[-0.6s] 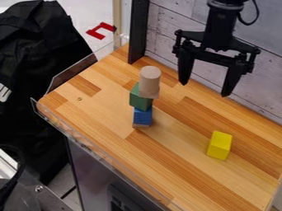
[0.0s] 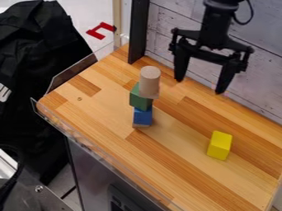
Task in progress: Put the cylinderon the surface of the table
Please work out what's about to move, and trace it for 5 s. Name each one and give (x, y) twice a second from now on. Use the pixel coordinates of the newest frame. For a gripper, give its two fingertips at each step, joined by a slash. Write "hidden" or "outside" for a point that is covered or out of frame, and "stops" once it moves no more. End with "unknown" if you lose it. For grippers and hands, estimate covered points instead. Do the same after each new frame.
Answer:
wooden cylinder: (150, 79) (150, 79) (150, 79) (150, 79) (150, 79) (150, 79) (150, 80) (161, 77) (180, 71) (196, 75) (198, 117)
black robot gripper: (178, 81)/(219, 93) (163, 75)/(203, 85) (147, 70)/(188, 78) (132, 64)/(172, 70) (129, 70)/(170, 76) (131, 76)/(167, 81) (135, 79)/(164, 83) (148, 76)/(174, 81) (167, 70)/(193, 76) (183, 72)/(208, 80) (185, 113)/(208, 121)

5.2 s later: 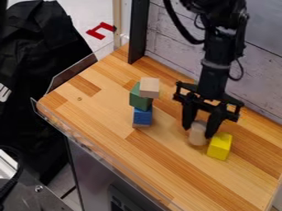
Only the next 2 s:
wooden cylinder: (199, 133) (196, 133) (193, 134) stops
black robot gripper: (186, 129)/(208, 137) (180, 128)/(207, 139) (174, 127)/(207, 141) (177, 99)/(212, 113) (169, 83)/(206, 96)

